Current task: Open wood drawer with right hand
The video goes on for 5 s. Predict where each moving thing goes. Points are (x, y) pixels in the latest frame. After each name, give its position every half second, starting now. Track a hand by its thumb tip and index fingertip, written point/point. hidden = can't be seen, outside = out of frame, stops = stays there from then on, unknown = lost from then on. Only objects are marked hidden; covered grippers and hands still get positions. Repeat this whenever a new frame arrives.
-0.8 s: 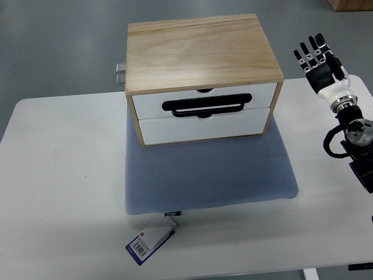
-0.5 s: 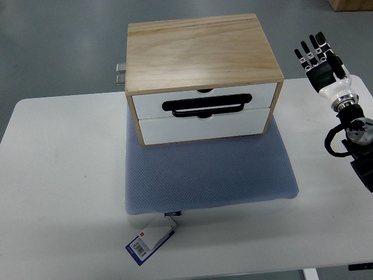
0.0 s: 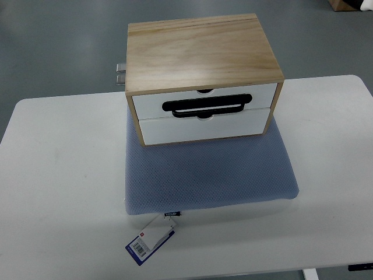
white-front wooden drawer with black handle: (205, 101) (205, 101) (205, 101) (205, 101) (205, 101) (205, 102) (208, 113) (210, 117) (211, 120) stops
five-fingered robot hand: outside outside outside (195, 127)/(165, 87) (204, 136)/(178, 97) (220, 144)/(198, 106) (235, 161)/(201, 131) (236, 138)/(196, 102) (237, 119)/(192, 79) outside (372, 31)/(368, 12)

